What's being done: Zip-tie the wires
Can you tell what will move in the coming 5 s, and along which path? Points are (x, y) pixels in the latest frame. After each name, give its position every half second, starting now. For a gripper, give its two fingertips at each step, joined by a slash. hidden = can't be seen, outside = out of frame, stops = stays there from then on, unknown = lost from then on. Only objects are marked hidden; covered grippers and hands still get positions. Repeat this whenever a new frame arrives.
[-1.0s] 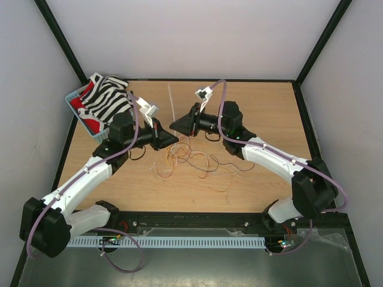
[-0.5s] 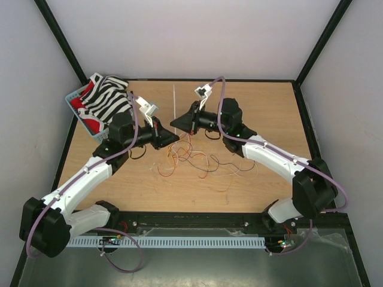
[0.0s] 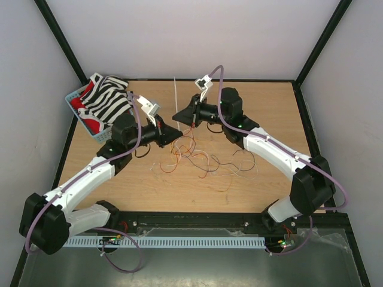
white zip tie: (177, 105) (177, 106) (179, 107) (178, 109) (167, 113) (164, 110) (155, 109) (140, 122) (152, 126) (165, 128) (178, 127)
bundle of thin colored wires: (200, 159) (200, 159) (201, 159) (201, 160) (198, 162) (197, 161) (194, 159) (192, 157) (198, 153) (205, 148) (214, 143)
robot's left gripper: (183, 134)/(183, 134) (184, 136)/(184, 136) (187, 137)/(187, 137) (186, 138)/(186, 138) (174, 138)/(175, 138) (173, 138)/(173, 138) (166, 135)/(166, 135) (154, 142)/(155, 141) (156, 152)/(156, 151) (177, 141)/(178, 140) (195, 136)/(195, 136)
robot's right gripper: (174, 115)/(174, 115) (175, 116)/(175, 116) (177, 117)/(177, 117) (179, 114)/(181, 112) (201, 124)/(214, 112) (181, 151)/(194, 139) (176, 147)/(192, 140) (185, 137)/(202, 131) (198, 134)/(214, 127) (225, 127)/(242, 125) (236, 120)/(254, 118)

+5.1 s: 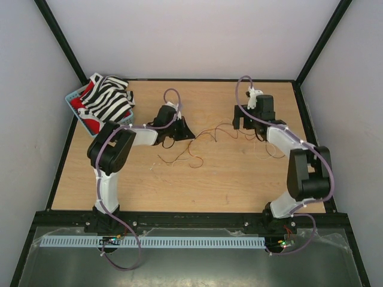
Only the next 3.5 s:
robot's left gripper: (194, 137)/(194, 137) (191, 139)/(194, 139) (178, 138)/(188, 138) (148, 121)/(165, 123) (115, 126)/(136, 124) (107, 135)/(127, 130) (108, 135)/(128, 134) (112, 135)/(132, 135)
robot's right gripper: (234, 122)/(251, 121) (234, 134)/(252, 131) (239, 131)/(257, 129) (247, 137)/(266, 138) (251, 142)/(269, 144) (245, 141)/(263, 141) (247, 138)/(266, 138) (247, 137)/(266, 137)

